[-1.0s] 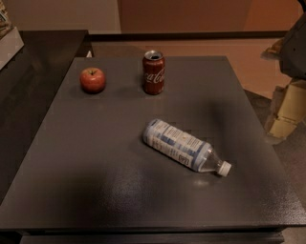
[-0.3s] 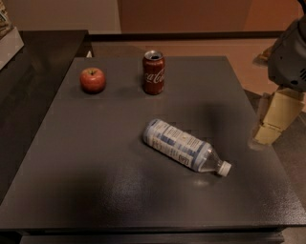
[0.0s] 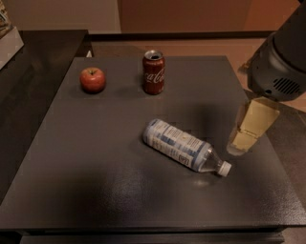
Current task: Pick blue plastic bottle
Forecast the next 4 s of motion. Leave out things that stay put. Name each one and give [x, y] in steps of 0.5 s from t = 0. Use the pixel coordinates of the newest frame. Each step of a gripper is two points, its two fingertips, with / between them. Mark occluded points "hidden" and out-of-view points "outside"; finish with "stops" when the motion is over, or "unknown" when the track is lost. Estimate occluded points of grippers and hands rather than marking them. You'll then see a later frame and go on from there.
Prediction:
clear plastic bottle with blue label: [185, 148] [185, 148] [185, 148] [185, 148] [185, 148] [184, 145] [186, 137] [192, 120] [198, 102]
robot gripper: [233, 152]/[240, 70] [205, 161]/[218, 83] [189, 168]/[204, 94] [179, 174]/[194, 104] [174, 172]/[188, 121] [176, 162]/[187, 130] [179, 153]/[188, 127] [185, 136]/[193, 109] [192, 118]/[198, 91]

